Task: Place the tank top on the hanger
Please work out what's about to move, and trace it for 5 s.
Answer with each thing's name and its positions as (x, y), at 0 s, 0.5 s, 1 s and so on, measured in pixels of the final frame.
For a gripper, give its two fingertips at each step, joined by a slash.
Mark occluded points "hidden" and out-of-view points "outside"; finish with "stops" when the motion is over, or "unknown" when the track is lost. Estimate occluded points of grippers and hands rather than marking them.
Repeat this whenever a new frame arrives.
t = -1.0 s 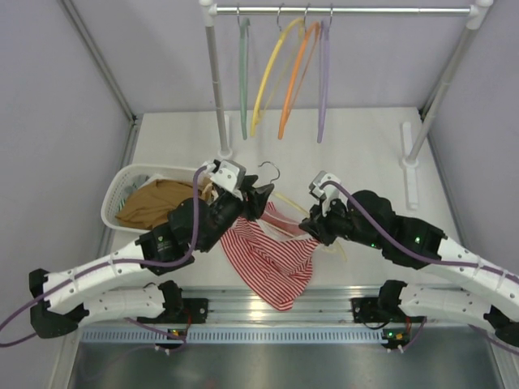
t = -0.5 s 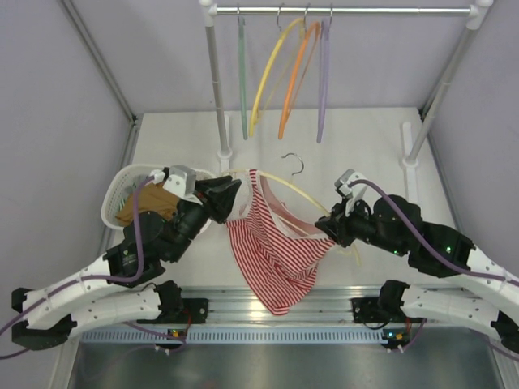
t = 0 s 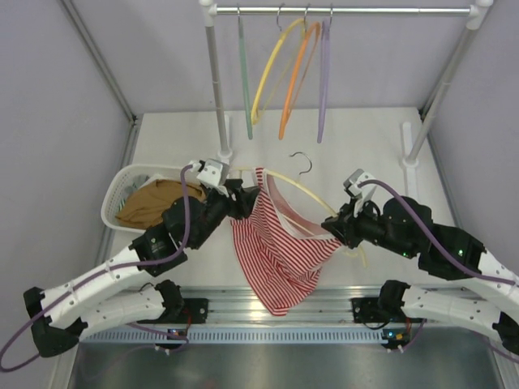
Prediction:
red and white striped tank top: (281, 243) (284, 243) (288, 244) (294, 242) (312, 236) (358, 217) (369, 197) (372, 184) (374, 160) (379, 129) (382, 122)
cream hanger: (298, 207) (302, 207) (309, 207) (319, 204) (340, 193) (404, 169) (392, 154) (388, 139) (401, 109) (414, 78) (415, 71)
robot's left gripper: (243, 181)/(259, 187) (255, 180)/(267, 187) (266, 185)/(266, 185) (270, 163)/(270, 163) (272, 156)/(281, 162) (267, 148)/(275, 157) (268, 150)/(276, 158) (268, 154)/(276, 163) (264, 162)/(271, 171) (258, 171)/(265, 182) (261, 169)/(269, 180)
robot's right gripper: (323, 222)/(325, 220) (326, 222)/(328, 220) (333, 223)/(335, 221) (341, 221)/(343, 219) (360, 216)/(362, 214) (424, 203)/(427, 202) (437, 178)/(440, 178) (391, 153)/(394, 153) (404, 112)/(408, 112) (427, 88)/(430, 89) (419, 84)/(422, 85)

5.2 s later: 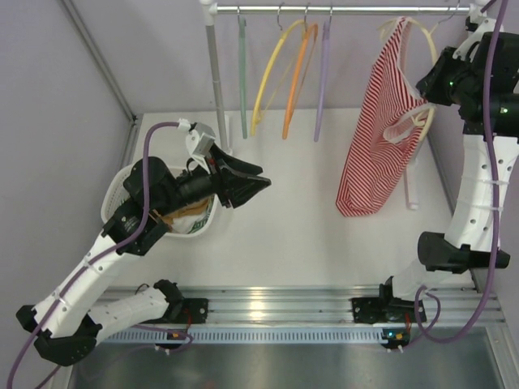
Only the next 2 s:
cream hanger: (414, 71) (414, 78) (421, 81) stops
robot's right gripper: (419, 85)/(422, 85) (419, 88)/(422, 89) (413, 83)/(434, 87) (413, 87)/(441, 93) (334, 161)/(357, 157)

